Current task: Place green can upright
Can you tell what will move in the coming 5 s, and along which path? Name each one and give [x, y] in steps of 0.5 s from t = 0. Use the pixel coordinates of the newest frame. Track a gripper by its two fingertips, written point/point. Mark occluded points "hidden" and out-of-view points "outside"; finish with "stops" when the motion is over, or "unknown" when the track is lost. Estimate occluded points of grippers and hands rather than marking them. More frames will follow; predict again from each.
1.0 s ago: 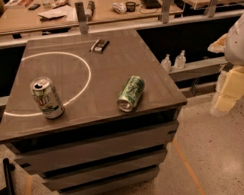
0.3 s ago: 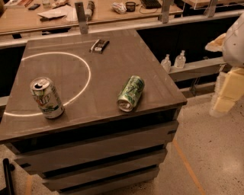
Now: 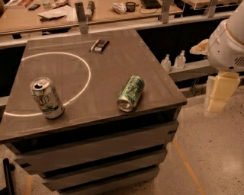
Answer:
green can: [131, 93] [131, 93] [131, 93] [131, 93] [131, 93] [130, 93] [130, 93] [129, 93] [127, 91] [127, 88] [127, 82]
robot gripper: [190, 52]/[210, 115] [152, 58]/[184, 106] [133, 60]/[166, 102] [123, 68]/[164, 105] [113, 76]/[162, 109] [107, 85]/[157, 111] [108, 94]/[147, 112] [110, 104]/[137, 113] [109, 106]/[131, 112] [109, 103]/[131, 109] [107, 94]/[129, 102]

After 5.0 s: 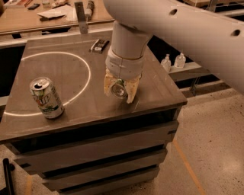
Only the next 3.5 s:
green can: [127, 82] [133, 75] [133, 71] [132, 70] [129, 74] [130, 79] [130, 82] [130, 82]
robot gripper: [107, 94]/[129, 102] [112, 81]/[131, 94] [113, 65]/[126, 83] [114, 55]/[121, 75] [114, 56]/[120, 75] [118, 60]/[122, 78] [119, 62]/[123, 79] [119, 62]/[123, 79]

